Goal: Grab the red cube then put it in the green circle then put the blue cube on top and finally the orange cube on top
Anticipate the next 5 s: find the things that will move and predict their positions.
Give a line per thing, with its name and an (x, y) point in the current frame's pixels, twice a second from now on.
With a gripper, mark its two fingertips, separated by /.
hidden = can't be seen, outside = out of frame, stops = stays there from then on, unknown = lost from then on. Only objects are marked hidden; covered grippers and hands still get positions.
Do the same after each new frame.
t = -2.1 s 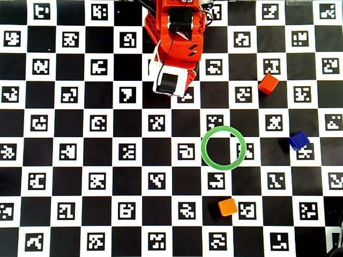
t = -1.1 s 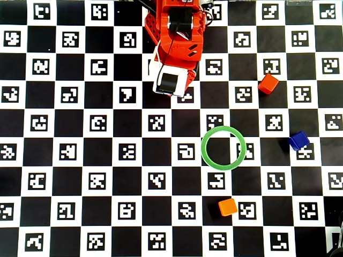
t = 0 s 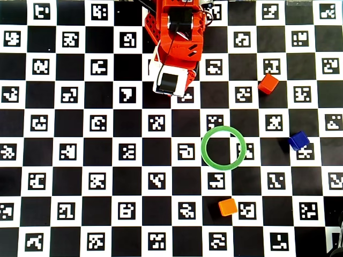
red robot gripper: (170, 96)/(171, 93) (179, 93)/(178, 90) (189, 91)/(185, 87) (219, 92)/(209, 84) (263, 97)/(244, 79) (298, 100)/(272, 76) (295, 100)/(269, 77) (292, 100)/(266, 78) (286, 99)/(264, 79) (278, 94)/(264, 79) (271, 94)/(260, 81)

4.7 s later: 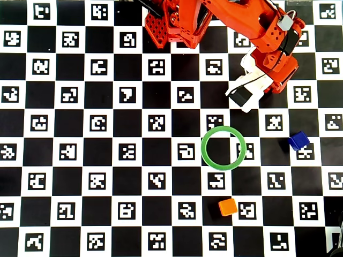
red cube: (268, 84) (262, 88) (256, 93) (245, 120) (239, 145) (236, 146) (227, 147) (223, 146) stops
red robot gripper: (274, 92)/(264, 79) (268, 96)/(258, 83) (262, 101)/(251, 87) (249, 131)/(243, 114) (241, 155)/(238, 138) (238, 156)/(235, 140) (228, 156)/(226, 140) (224, 156)/(222, 139) (224, 156)/(222, 139) (224, 159)/(222, 139) (223, 163)/(222, 138)

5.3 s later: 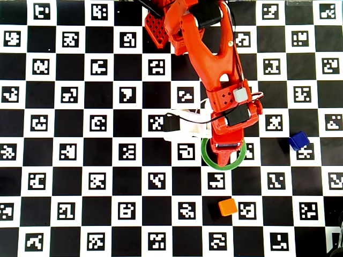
red robot gripper: (222, 165)/(221, 137) (240, 164)/(236, 136) (267, 160)/(258, 133) (299, 153)/(286, 130) (320, 152)/(304, 130) (318, 156)/(302, 133) (315, 157)/(299, 134) (315, 159)/(297, 134) (314, 160)/(295, 135) (307, 153)/(295, 135) (301, 147)/(291, 134)

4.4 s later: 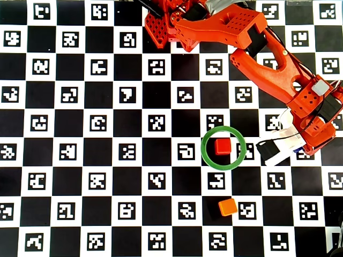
blue cube: (299, 143) hidden (284, 136) (244, 143) (233, 145) (229, 145) (225, 145) stops
red robot gripper: (308, 154)/(295, 135) (303, 148)/(294, 135) (290, 144)/(280, 130) (248, 154)/(243, 136) (236, 156)/(232, 138) (231, 155)/(228, 138) (226, 155)/(224, 138) (226, 155)/(224, 138) (228, 159)/(225, 138) (234, 167)/(227, 139) (242, 176)/(232, 142)

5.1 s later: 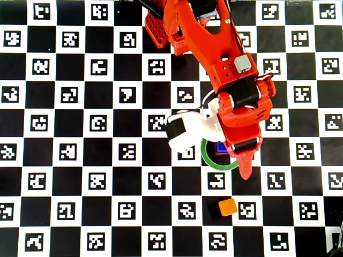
orange cube: (228, 207) (228, 207) (228, 207) (228, 207) (228, 207) (228, 207) (228, 207) hidden hidden hidden (223, 140)
red robot gripper: (245, 179)/(234, 145) (249, 203)/(238, 170) (249, 220)/(238, 188) (242, 226)/(232, 194) (237, 230)/(227, 199) (236, 230)/(227, 199) (231, 215)/(226, 198) (230, 210)/(226, 193) (229, 205)/(225, 188) (224, 178)/(224, 160) (223, 155)/(224, 137)

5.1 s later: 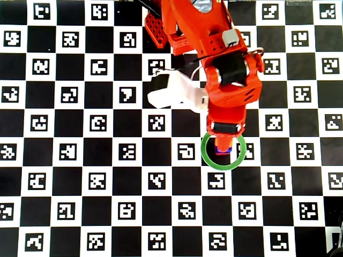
orange cube: (223, 140) (233, 141) (232, 145) (229, 144) (228, 143) stops
red robot gripper: (223, 151)/(224, 133) (234, 152)/(233, 134) (233, 155)/(230, 137) (230, 155)/(228, 137) (229, 154)/(227, 136) (228, 154)/(226, 136) (229, 157)/(227, 135) (231, 161)/(227, 135) (234, 161)/(229, 132) (236, 148)/(229, 119) (217, 112)/(210, 90)

